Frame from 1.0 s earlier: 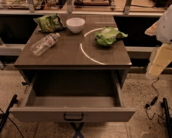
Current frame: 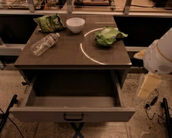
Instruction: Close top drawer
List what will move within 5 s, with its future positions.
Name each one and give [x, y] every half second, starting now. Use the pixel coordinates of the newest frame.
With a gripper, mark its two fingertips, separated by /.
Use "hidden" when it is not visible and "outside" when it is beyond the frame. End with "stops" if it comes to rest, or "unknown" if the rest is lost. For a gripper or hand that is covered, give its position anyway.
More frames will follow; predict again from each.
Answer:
grey top drawer with black handle: [74, 95] [74, 95] [74, 95] [74, 95] [74, 95] [74, 92] [74, 90] [74, 86] [75, 80] [75, 75] [76, 72]
robot gripper with yellow fingers: [134, 56]/[140, 98] [126, 81]/[130, 108] [124, 101]/[125, 112] [120, 114]/[121, 118] [113, 124]/[114, 127] [108, 120]/[109, 123] [102, 115]/[103, 118] [97, 110]/[98, 113] [93, 103]/[94, 106] [89, 96]/[90, 98] [86, 89]/[87, 91]

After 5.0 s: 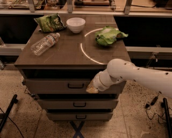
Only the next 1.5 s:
robot gripper with yellow fingers: [86, 89]/[87, 91] [86, 89]/[87, 91] [90, 89]/[91, 91] [94, 89]/[94, 91]

